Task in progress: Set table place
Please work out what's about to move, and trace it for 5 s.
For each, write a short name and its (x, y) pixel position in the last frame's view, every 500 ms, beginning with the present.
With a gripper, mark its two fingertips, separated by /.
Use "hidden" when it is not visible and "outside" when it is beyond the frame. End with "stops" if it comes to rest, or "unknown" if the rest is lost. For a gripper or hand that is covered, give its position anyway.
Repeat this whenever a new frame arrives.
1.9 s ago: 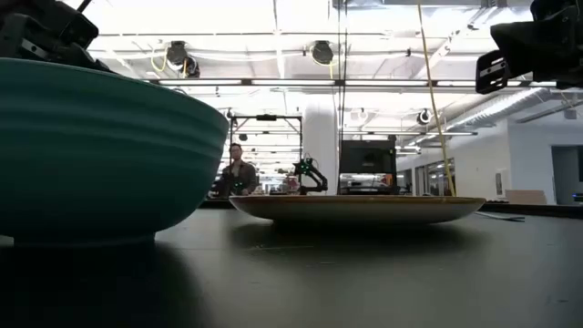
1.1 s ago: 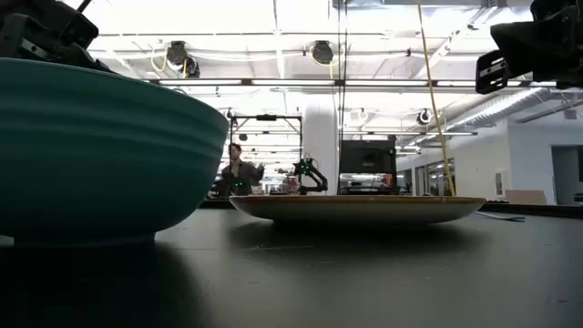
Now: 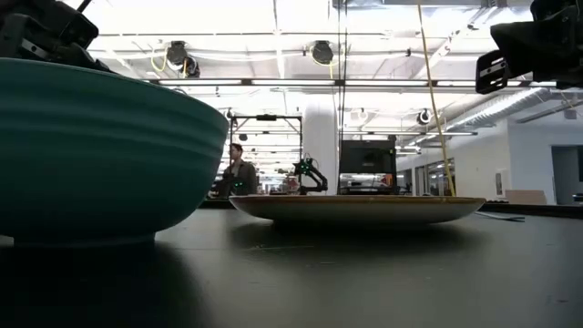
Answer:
left gripper: (137, 93)/(113, 124) (137, 93)/(113, 124) (137, 93)/(113, 124) (137, 93)/(113, 124) (137, 93)/(113, 124) (137, 93)/(113, 124) (137, 93)/(113, 124) (137, 93)/(113, 124) (140, 81)/(117, 116) (142, 74)/(120, 110) (141, 52)/(125, 95)

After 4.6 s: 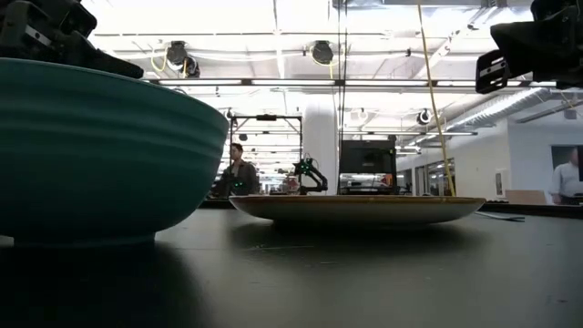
left gripper: (142, 73)/(120, 109) (140, 47)/(126, 91) (149, 24)/(135, 70) (160, 3)/(148, 53) (173, 1)/(160, 47) (179, 0)/(166, 36) (175, 0)/(165, 14) (173, 10)/(166, 8) (174, 34)/(168, 28) (167, 63)/(168, 49) (154, 96)/(166, 70)

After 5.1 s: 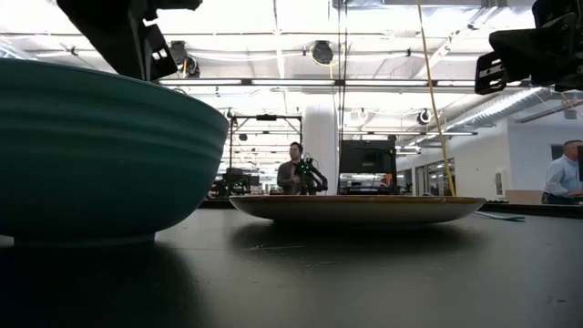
left gripper: (151, 102)/(166, 75) (152, 102)/(167, 74) (153, 102)/(168, 75) (148, 101)/(168, 80) (135, 106)/(164, 94) (124, 126)/(159, 112) (121, 145)/(157, 129) (123, 157)/(159, 139) (127, 159)/(158, 141) (127, 158)/(154, 142) (131, 157)/(151, 145)

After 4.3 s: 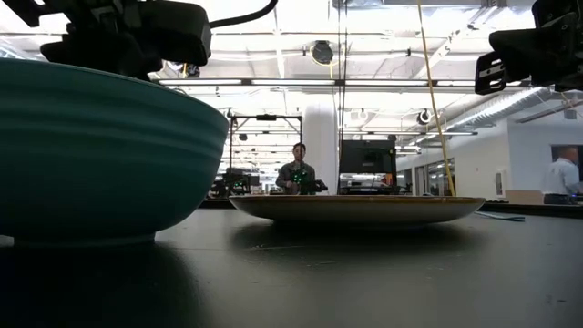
teal ribbed bowl: (98, 149) (93, 149) (87, 149) (82, 149) (81, 133) (84, 100) (93, 63) (103, 24) (122, 0) (120, 9) (112, 31)
left gripper: (126, 159)/(155, 141) (129, 157)/(152, 144) (133, 156)/(150, 146) (137, 155)/(148, 149) (138, 137)/(148, 132) (144, 104)/(153, 101) (142, 68)/(150, 68) (132, 32)/(139, 36) (137, 0)/(143, 0) (123, 14)/(129, 19) (108, 41)/(114, 46)

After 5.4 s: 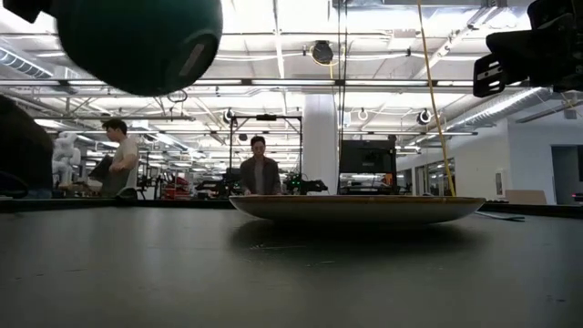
teal ribbed bowl: (138, 28) (210, 34) (244, 40) (262, 32) (293, 53) (315, 74) (326, 99) (330, 121) (332, 142) (336, 157) (338, 162)
left gripper: (133, 38)/(138, 43) (205, 47)/(209, 51) (237, 57)/(240, 61) (252, 51)/(255, 54) (280, 71)/(283, 74) (299, 91)/(302, 93) (309, 112)/(312, 113) (313, 130)/(316, 131) (315, 149)/(318, 149) (318, 162)/(322, 162) (320, 166)/(323, 166)

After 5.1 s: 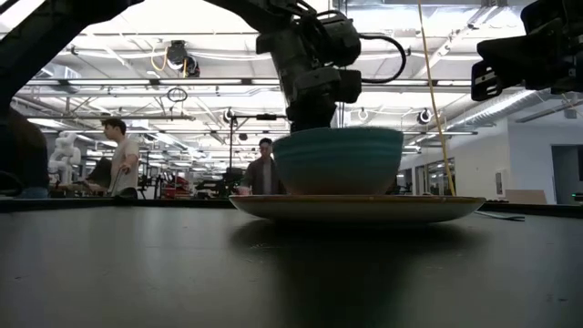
left gripper: (320, 168)/(323, 168) (323, 169)/(327, 169) (323, 169)/(327, 169) (324, 169)/(328, 169) (324, 169)/(327, 168) (324, 169)/(326, 168) (323, 172)/(326, 168) (323, 164)/(326, 160) (327, 132)/(326, 128) (323, 122)/(322, 118) (341, 84)/(335, 80)

